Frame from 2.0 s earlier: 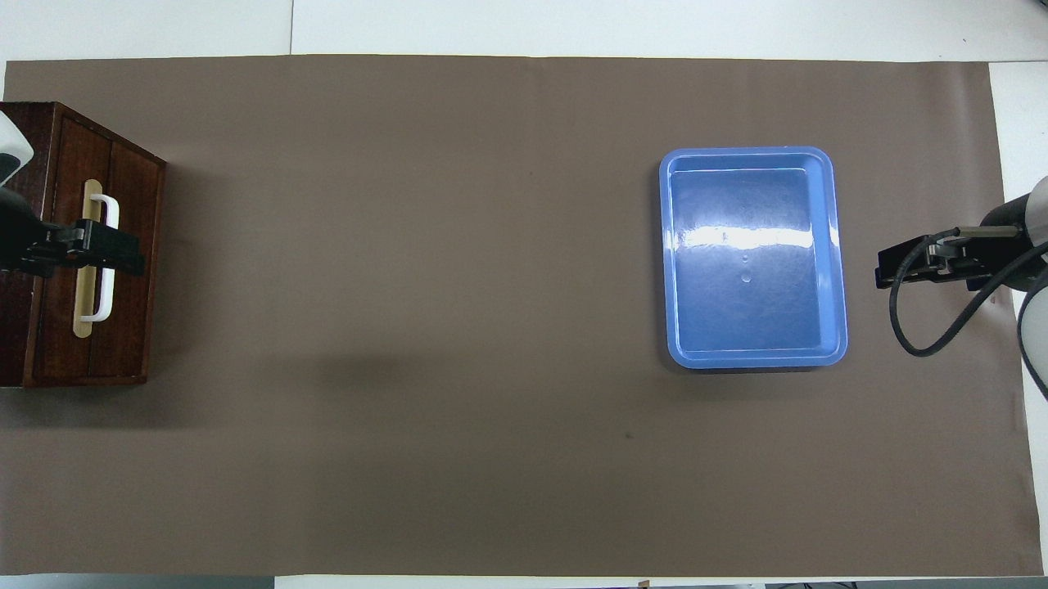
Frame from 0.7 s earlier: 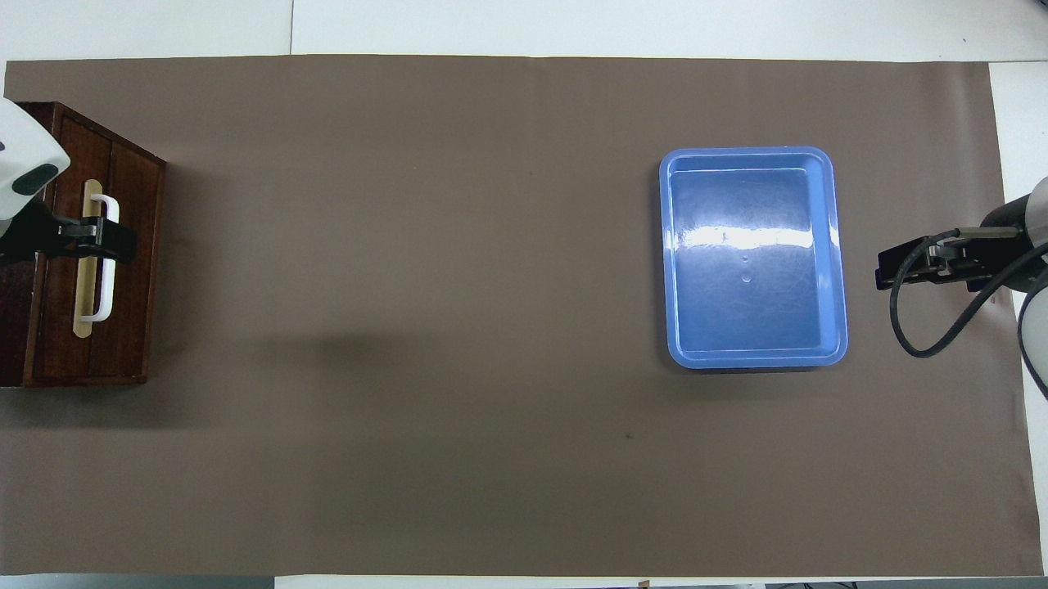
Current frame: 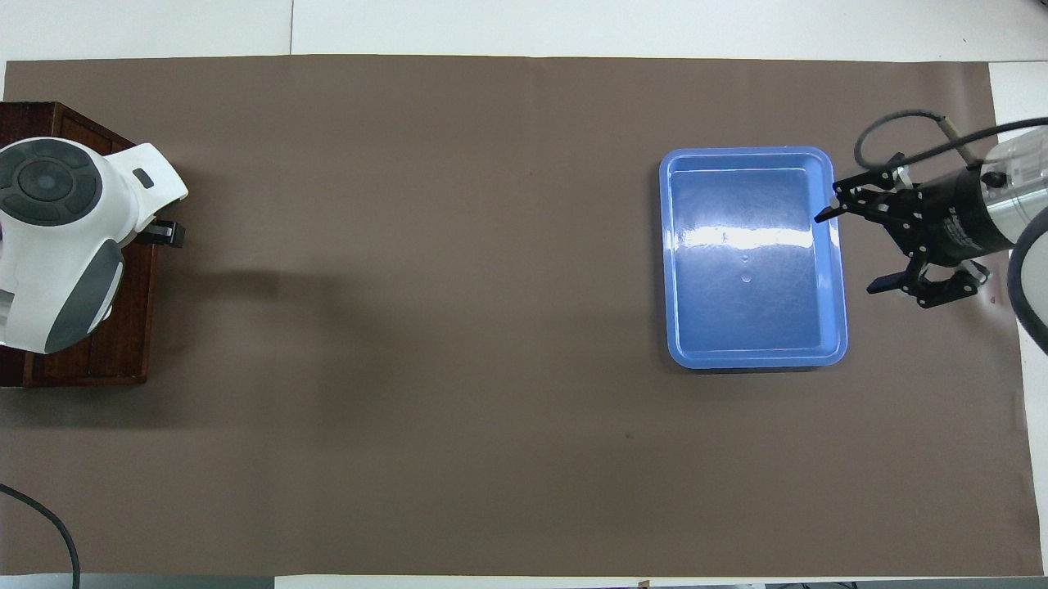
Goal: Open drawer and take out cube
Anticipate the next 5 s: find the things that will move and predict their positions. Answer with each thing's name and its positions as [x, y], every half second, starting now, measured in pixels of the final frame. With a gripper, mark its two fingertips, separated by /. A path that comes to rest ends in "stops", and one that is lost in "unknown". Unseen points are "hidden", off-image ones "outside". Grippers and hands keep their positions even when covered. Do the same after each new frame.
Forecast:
wooden drawer with white handle: [79, 249] [80, 249] [99, 249] [114, 248] [128, 245] stops
yellow cube: hidden hidden hidden hidden hidden [149, 240] [149, 240] [149, 240] [150, 240] [150, 231] [177, 208]
robot's left gripper: [154, 234]/[74, 220] [182, 234]/[108, 222] [261, 222]/[192, 219] [301, 224]/[234, 225] [306, 187]/[237, 196] [218, 136]/[148, 167] [124, 153]/[62, 194] [155, 192]/[97, 231] [157, 207]/[119, 232] [140, 193]/[105, 218] [188, 171]/[156, 202]
robot's right gripper: [873, 282]/[823, 218] [718, 261]/[701, 189] [641, 261]/[628, 196] [614, 267]/[600, 202] [621, 265]/[607, 200] [623, 266]/[608, 202] [625, 268]/[610, 204] [625, 269]/[610, 205] [611, 261]/[594, 196] [547, 226]/[544, 160] [529, 230]/[528, 167]

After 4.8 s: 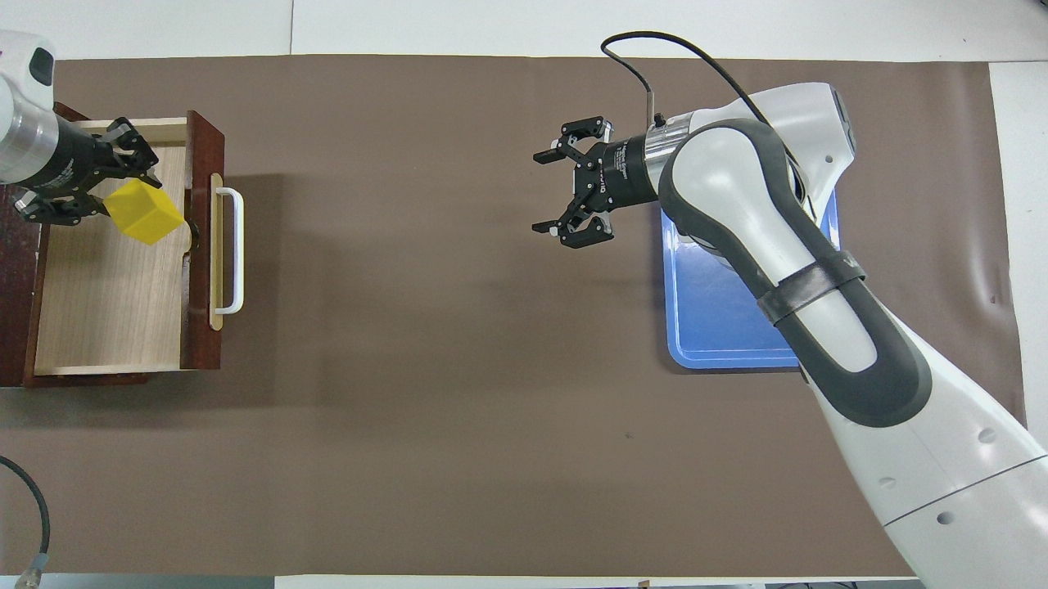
yellow cube: [144, 211] [251, 201] [330, 197] [383, 212] [426, 226] stops
robot's left gripper: [161, 177]/[126, 205] [250, 171]/[226, 207] [313, 170]/[305, 212] [351, 185]/[353, 226] [408, 211]/[411, 249] [411, 210]/[414, 248] [413, 217]/[418, 254] [411, 217]/[417, 254] stops
robot's right gripper: [533, 227]/[533, 163] [526, 243]/[519, 179] [509, 255]/[499, 191] [509, 255]/[499, 190] [505, 257]/[495, 193] [494, 260]/[484, 195] [484, 251]/[476, 190] [457, 250]/[451, 189] [446, 252]/[442, 191] [440, 253]/[436, 199] [436, 249]/[433, 210]

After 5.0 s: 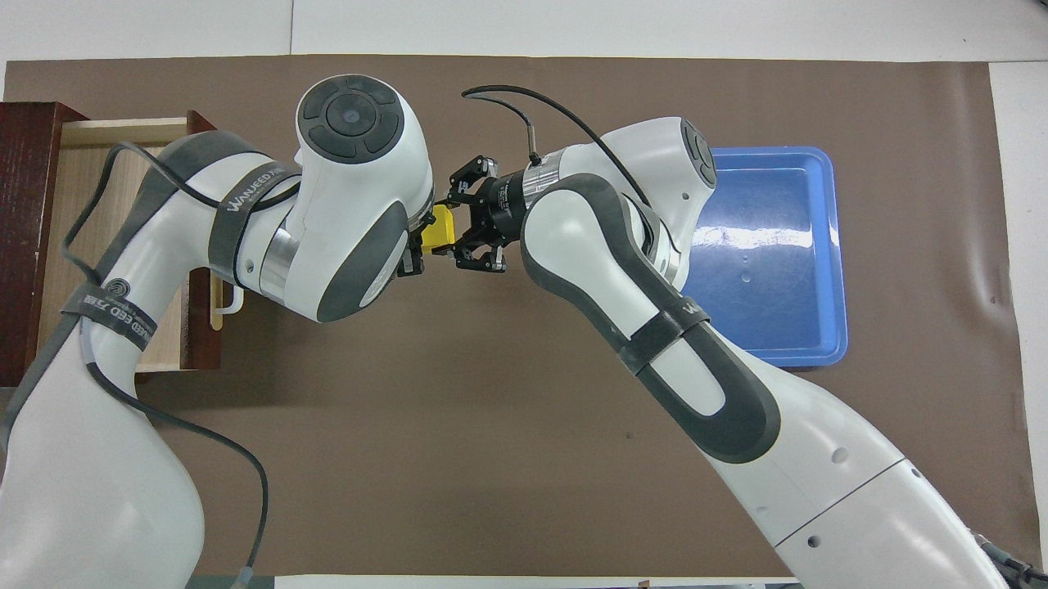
wooden drawer with white handle: [128, 245] [128, 245] [128, 245] [128, 245] [120, 244] [98, 243] [79, 245] stops
yellow cube: [434, 227] [433, 222] [435, 217] [500, 190] [611, 177] [719, 201] [743, 242] [749, 256] stops
robot's left gripper: [406, 212]/[412, 250] [404, 211]/[409, 249] [382, 188]/[395, 253] [295, 175]/[307, 239] [201, 167]/[203, 231] [122, 161]/[118, 227] [77, 159]/[73, 225] [101, 160]/[78, 225] [87, 194]/[19, 244] [117, 238]/[32, 261] [129, 271]/[43, 286]
robot's right gripper: [436, 249]/[433, 210] [434, 248]/[431, 209] [436, 239]/[436, 201] [462, 219]/[464, 181] [623, 183]/[623, 146] [727, 229]/[727, 195] [742, 260]/[743, 227] [745, 274]/[745, 241] [759, 285]/[756, 228] [791, 291]/[763, 229] [876, 285]/[811, 236]

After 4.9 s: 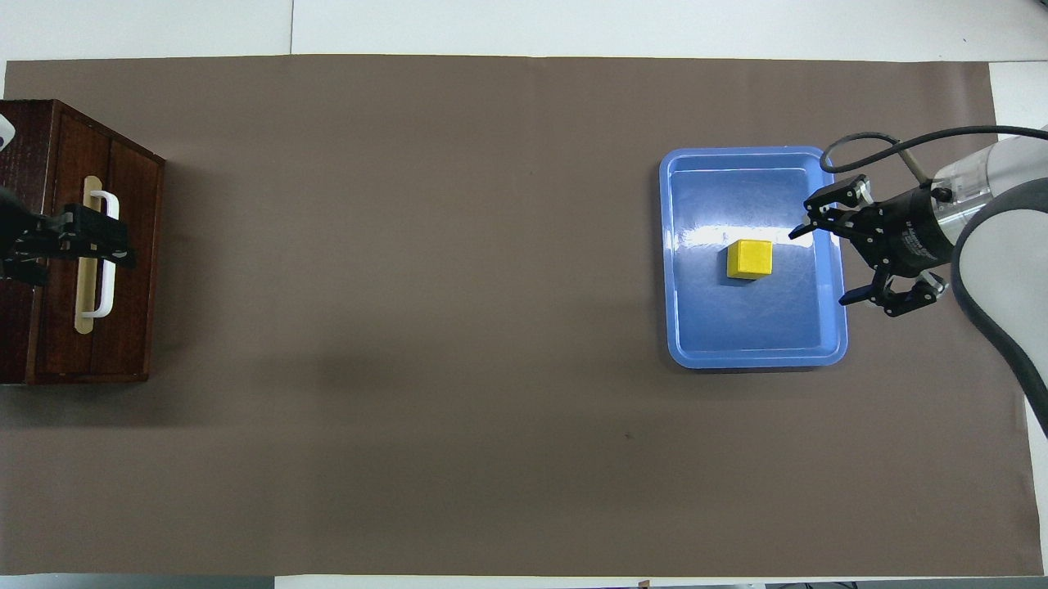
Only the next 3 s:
robot's right gripper: [868, 289]/[810, 235] [926, 284]/[843, 268] [958, 279]/[871, 276] [961, 276]/[874, 278] stops

